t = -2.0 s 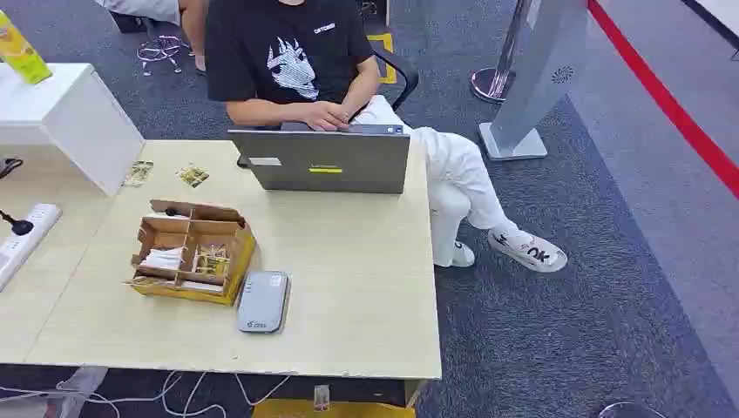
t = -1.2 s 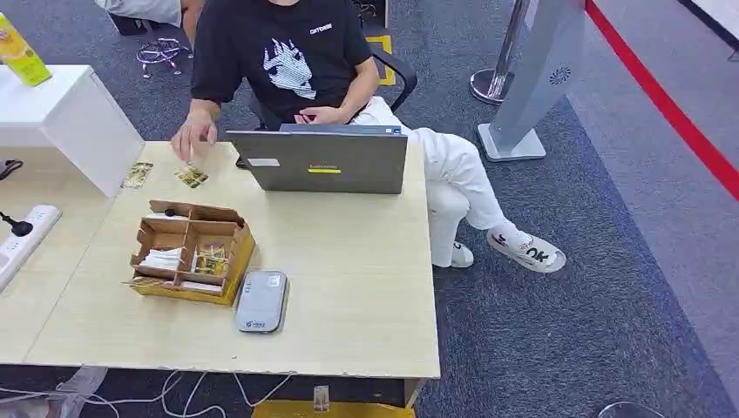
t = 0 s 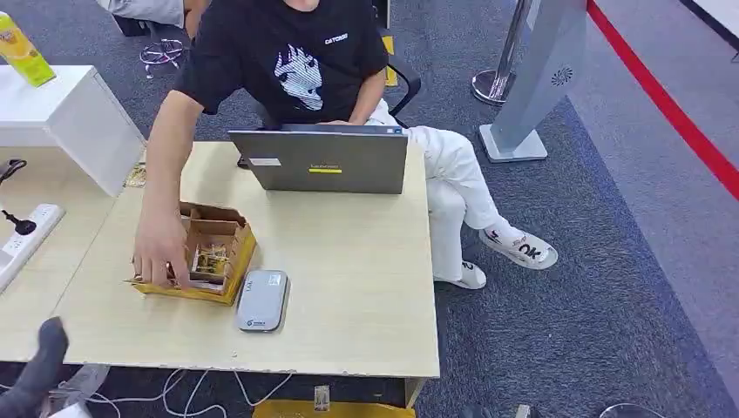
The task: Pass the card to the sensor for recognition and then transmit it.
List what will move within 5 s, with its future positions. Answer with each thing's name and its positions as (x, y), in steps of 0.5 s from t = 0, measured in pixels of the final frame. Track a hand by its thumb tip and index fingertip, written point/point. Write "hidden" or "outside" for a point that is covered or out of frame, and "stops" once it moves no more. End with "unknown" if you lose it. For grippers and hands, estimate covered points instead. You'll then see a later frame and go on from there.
yellow picture card: (159, 281) hidden hidden hidden hidden hidden (176, 284) stops
yellow picture card: (137, 174) hidden hidden (154, 197) (160, 202) (160, 198) (182, 209) (227, 266) (248, 293) (246, 286) (229, 268)
left robot hand: (55, 323)/(14, 309) (166, 211)/(144, 149) (166, 212)/(146, 151) (166, 212)/(147, 152) (167, 211)/(154, 168) (162, 206)/(154, 186) (183, 216)/(178, 201) (228, 271)/(227, 256) (251, 298)/(252, 284) (249, 292)/(250, 278) (232, 274)/(231, 260)
human hand on the left: (176, 272)/(184, 285) (142, 163)/(123, 171) (151, 165)/(135, 173) (151, 184)/(159, 183) (159, 193)/(173, 188) (167, 99)/(167, 107) (309, 105)/(309, 119) (347, 114)/(350, 127) (348, 114)/(351, 127) (345, 114)/(348, 127) (313, 128)/(317, 140)
human hand on the right: (323, 122)/(316, 127) (318, 120)/(311, 124) (316, 114)/(306, 116) (315, 114)/(305, 117) (316, 114)/(306, 118) (316, 115)/(307, 119) (324, 112)/(315, 121) stops

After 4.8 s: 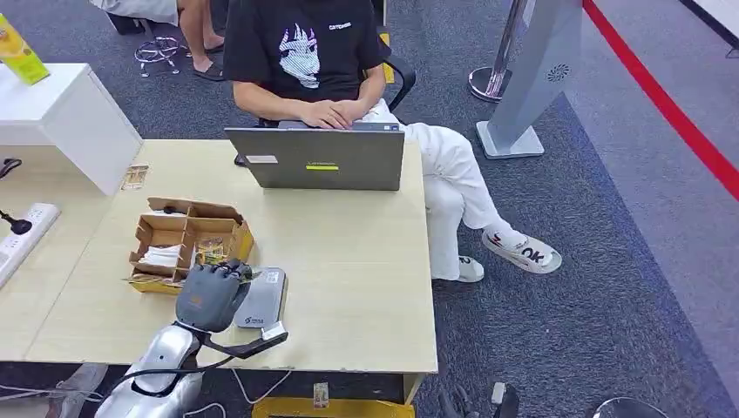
yellow picture card: (242, 281) (208, 248) (173, 216) (157, 203) (158, 181) (158, 163) (155, 158) (153, 153) stops
left robot hand: (246, 286)/(247, 271) (210, 255)/(208, 242) (174, 223)/(168, 213) (157, 210)/(151, 201) (175, 230)/(158, 194) (188, 257)/(168, 200) (187, 279)/(175, 218) (186, 300)/(182, 237) (183, 302)/(182, 239) (185, 299)/(186, 239) (192, 300)/(193, 241)
human hand on the left: (344, 114)/(346, 127) (267, 148)/(272, 158) (189, 183)/(198, 190) (156, 196)/(166, 201) (155, 174)/(153, 182) (155, 158)/(144, 164) (153, 153)/(141, 156) (152, 148)/(138, 148) stops
human hand on the right: (328, 111)/(319, 121) (326, 112)/(318, 120) (324, 114)/(317, 119) (330, 104)/(332, 115) (336, 105)/(343, 118) (336, 110)/(346, 122) (336, 110)/(349, 125) (336, 111)/(353, 127) (337, 110)/(355, 125) stops

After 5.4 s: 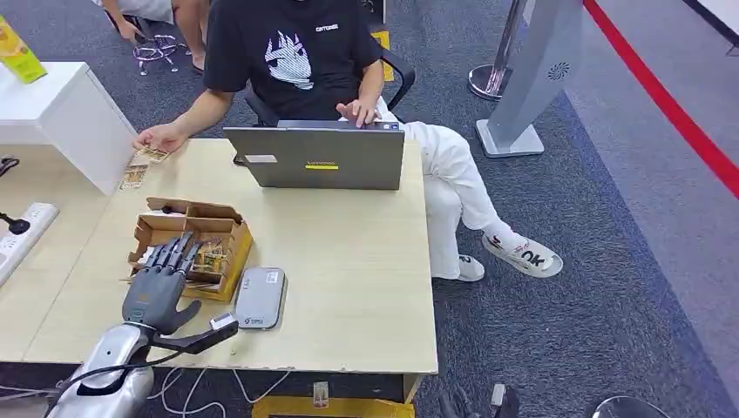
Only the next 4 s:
yellow picture card: hidden hidden hidden (179, 284) (187, 283) (185, 267) (174, 246) (168, 239) (167, 226)
yellow picture card: (152, 152) (152, 152) (152, 152) (162, 155) (186, 162) (197, 167) stops
left robot hand: (197, 304)/(199, 244) (196, 298)/(195, 251) (194, 293)/(191, 259) (191, 288)/(189, 265) (187, 284)/(189, 269) (176, 268)/(180, 255) (160, 247)/(167, 234) (153, 239)/(160, 227) (162, 240)/(157, 208)
human hand on the left: (152, 147)/(136, 147) (152, 147)/(137, 147) (152, 147)/(137, 147) (159, 150)/(145, 152) (174, 159)/(164, 166) (177, 161)/(169, 171) (173, 175)/(170, 186) (169, 202)/(173, 218) (163, 210)/(157, 220)
human hand on the right: (338, 107)/(357, 126) (338, 107)/(356, 125) (337, 107)/(356, 125) (337, 108)/(356, 125) (338, 109)/(356, 127) (340, 101)/(354, 117) (360, 103)/(369, 115) (375, 109)/(384, 117) (378, 109)/(387, 117)

